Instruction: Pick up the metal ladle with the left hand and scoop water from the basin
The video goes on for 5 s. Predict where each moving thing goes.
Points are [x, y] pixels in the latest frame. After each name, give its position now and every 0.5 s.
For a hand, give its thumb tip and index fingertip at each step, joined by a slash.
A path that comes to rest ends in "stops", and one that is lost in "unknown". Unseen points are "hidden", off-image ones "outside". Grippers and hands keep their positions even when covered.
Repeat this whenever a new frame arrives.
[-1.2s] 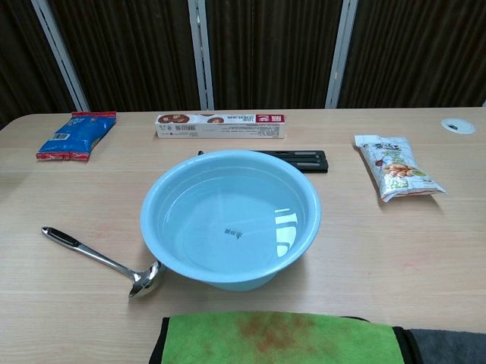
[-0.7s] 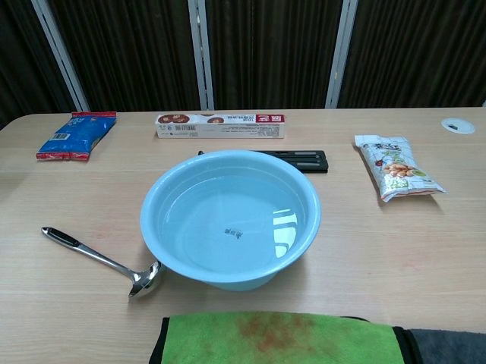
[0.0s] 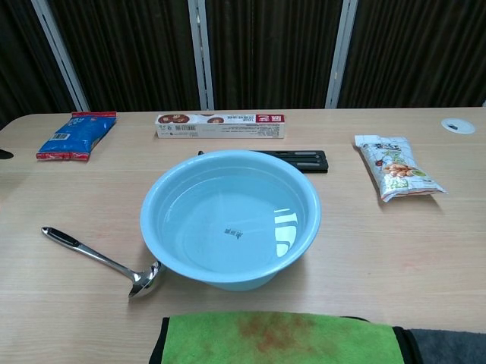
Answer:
metal ladle: [106, 262] [106, 262] [106, 262] [107, 262] [108, 263] [109, 272] [105, 276] [114, 284] [156, 279] [187, 235] [206, 217]
left robot hand: [0, 226]/[0, 205] [34, 248]/[48, 229] [77, 256]/[89, 241] [94, 262]/[102, 252] [99, 262]/[102, 255] [86, 265]/[88, 257] [73, 263]/[74, 255] [78, 273]/[77, 265] [119, 263]/[120, 254] [153, 219]/[152, 211] [176, 207]/[174, 201]

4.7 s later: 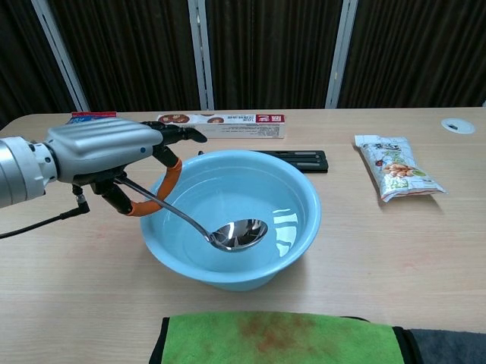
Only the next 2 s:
metal ladle: [194, 218] [214, 216] [202, 207] [192, 175] [186, 155]
left robot hand: [161, 206]/[159, 199] [186, 208]/[184, 202] [173, 196]/[172, 190] [163, 163]/[162, 156] [158, 142]/[156, 135]

